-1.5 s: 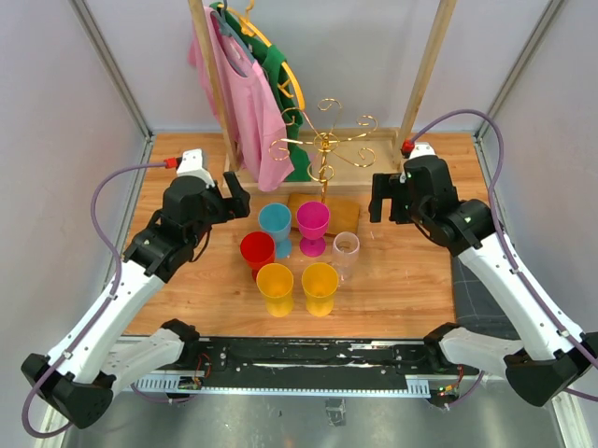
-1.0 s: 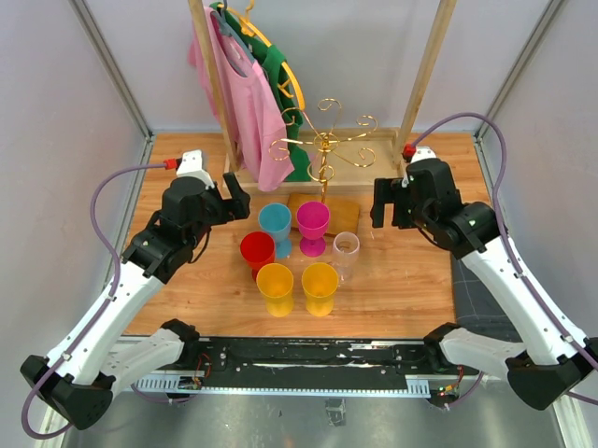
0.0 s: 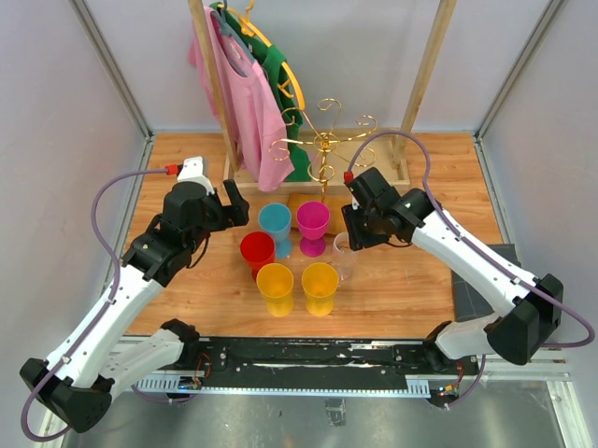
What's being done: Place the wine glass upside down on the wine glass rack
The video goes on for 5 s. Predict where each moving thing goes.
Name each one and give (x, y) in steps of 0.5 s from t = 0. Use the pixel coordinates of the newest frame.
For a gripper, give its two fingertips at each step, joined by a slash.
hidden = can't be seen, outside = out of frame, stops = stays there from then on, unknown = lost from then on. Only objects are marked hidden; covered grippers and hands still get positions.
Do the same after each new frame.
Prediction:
clear wine glass: (345, 256) (351, 257) (357, 258) (388, 257) (417, 207) (416, 148) (367, 116) (319, 83) (298, 85) (278, 90) (260, 95)
robot's left gripper: (212, 208)/(246, 202) (212, 208)/(246, 203) (213, 209)/(247, 203) (219, 209)/(252, 204) (231, 183)/(261, 178) (250, 170)/(276, 168) (265, 150)/(278, 145) (237, 137)/(237, 131) (224, 116)/(208, 113) (220, 106)/(194, 101) (214, 105)/(185, 106)
robot's right gripper: (352, 246)/(364, 242) (356, 249)/(361, 247) (361, 251)/(363, 250) (408, 253)/(410, 253) (463, 220)/(466, 220) (441, 147)/(444, 147) (381, 120)/(384, 119) (355, 85)/(357, 84) (327, 67)/(327, 67) (307, 80)/(306, 80) (282, 91)/(281, 91)

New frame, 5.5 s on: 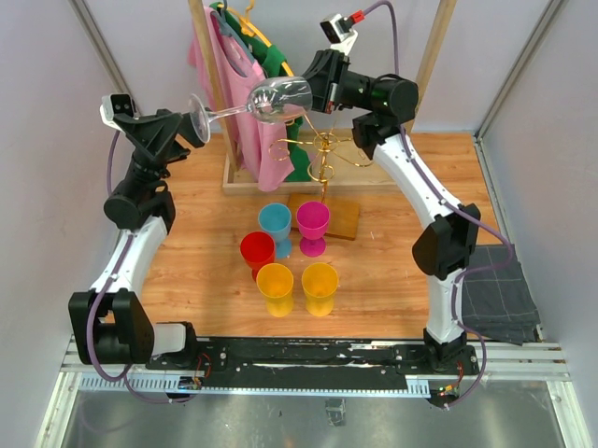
clear wine glass: (255, 105) (249, 112) (245, 111) (245, 112) (243, 107) (238, 95) (228, 92) (231, 107) (236, 119) (243, 131) (247, 138)
robot's left gripper: (209, 109)/(181, 112) (208, 115)/(183, 118) (203, 122)/(181, 126) (197, 127)/(196, 127) (198, 125)/(197, 125) (190, 115)/(189, 115) (185, 99)/(184, 99) (204, 109)/(204, 109) (210, 108)/(210, 107) (232, 120)/(232, 119) (240, 127)/(240, 126)
robot's right gripper: (276, 97)/(275, 97) (269, 104)/(268, 104) (266, 103)/(265, 103) (265, 102)/(264, 102) (266, 100)/(263, 100) (292, 90)/(287, 91) (340, 83)/(336, 79) (353, 113)/(356, 105) (357, 119)/(361, 111) (356, 121)/(360, 114) (356, 124)/(360, 118)

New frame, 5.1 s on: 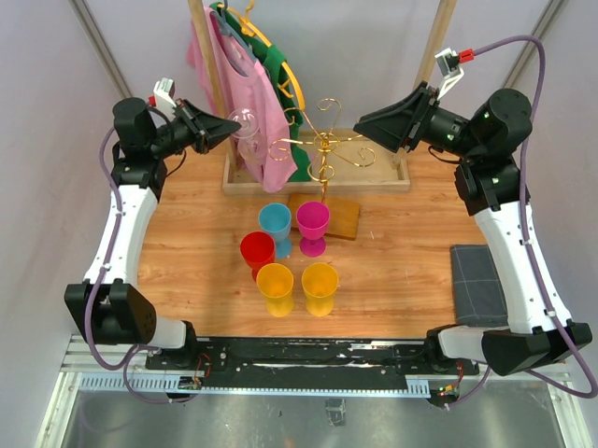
clear wine glass: (248, 138) (248, 146) (255, 160) (260, 157) (268, 143) (285, 141) (293, 138) stops
robot's left gripper: (240, 125)/(240, 125) (234, 135)/(234, 135) (240, 154)/(240, 153) (244, 148)/(243, 148) (249, 129)/(249, 129) (263, 130)/(262, 129) (277, 122)/(277, 122) (286, 118)/(286, 118) (282, 122)/(282, 122) (287, 124)/(288, 123) (289, 126)/(289, 125)

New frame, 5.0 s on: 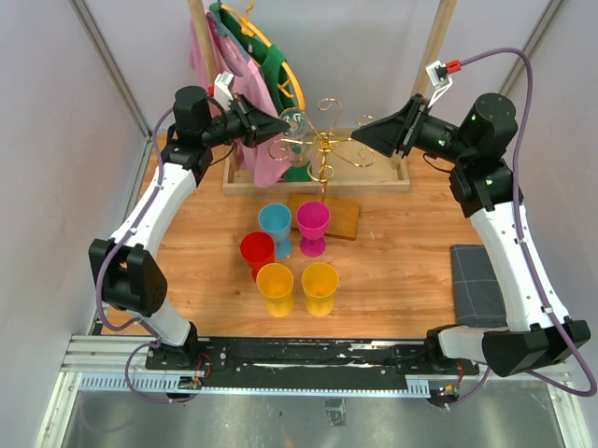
robot's left gripper: (289, 126)/(289, 125) (291, 118)/(291, 118) (289, 122)/(289, 122) (290, 118)/(290, 117) (291, 111)/(291, 110) (281, 109)/(281, 109) (279, 117)/(279, 116) (280, 120)/(280, 117) (280, 125)/(281, 116) (271, 125)/(274, 115) (238, 141)/(245, 134)

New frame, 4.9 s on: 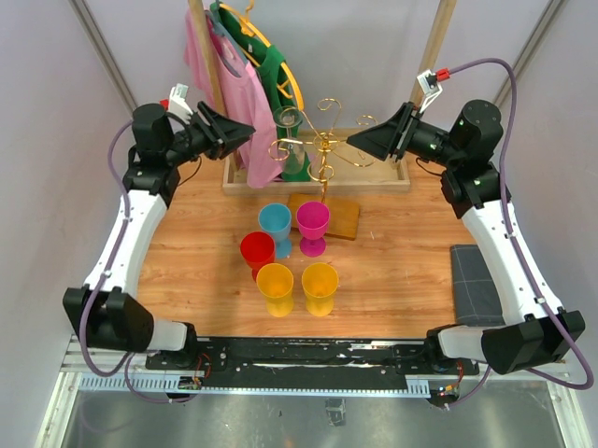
blue plastic wine glass: (276, 229) (276, 229) (276, 229) (276, 229) (280, 225) (274, 215) (244, 201) (196, 142) (256, 130) (296, 121) (279, 113)
robot's left gripper: (249, 137)/(253, 128) (232, 181)/(242, 176) (241, 207)/(252, 204) (256, 213)/(266, 212) (263, 212)/(264, 212) (255, 203)/(255, 203) (223, 194)/(224, 194) (167, 147)/(168, 147) (177, 112)/(178, 112) (262, 118)/(262, 118) (242, 106)/(242, 106)
robot's right gripper: (349, 138)/(355, 135) (351, 148)/(359, 147) (359, 171)/(371, 167) (360, 183)/(373, 179) (361, 185)/(374, 180) (361, 185)/(374, 181) (360, 185)/(373, 181) (360, 184)/(372, 180) (362, 184)/(374, 178) (364, 175)/(378, 167) (361, 159)/(369, 150)

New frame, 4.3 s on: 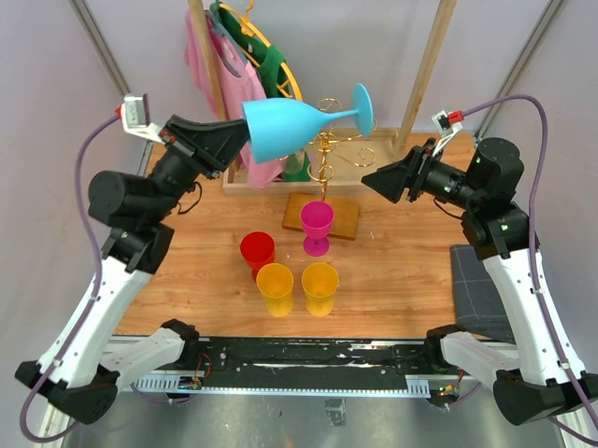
blue plastic wine glass: (302, 124) (285, 115) (268, 107) (252, 99) (251, 101) (251, 101) (273, 89) (328, 78) (349, 86) stops
robot's left gripper: (253, 119)/(253, 119) (240, 104)/(240, 104) (239, 100)/(238, 100) (234, 96)/(234, 96) (233, 96)/(232, 96) (232, 97)/(232, 97) (233, 101)/(217, 101) (226, 121)/(214, 119) (231, 142)/(224, 144) (234, 148)/(230, 150) (235, 149)/(231, 151)
robot's right gripper: (363, 178)/(376, 171) (364, 170)/(376, 162) (362, 113)/(356, 104) (337, 98)/(320, 89) (315, 101)/(302, 96) (299, 106)/(298, 105) (310, 106)/(309, 106) (356, 93)/(356, 93) (361, 94)/(361, 93) (349, 84)/(350, 84) (345, 86)/(345, 86)

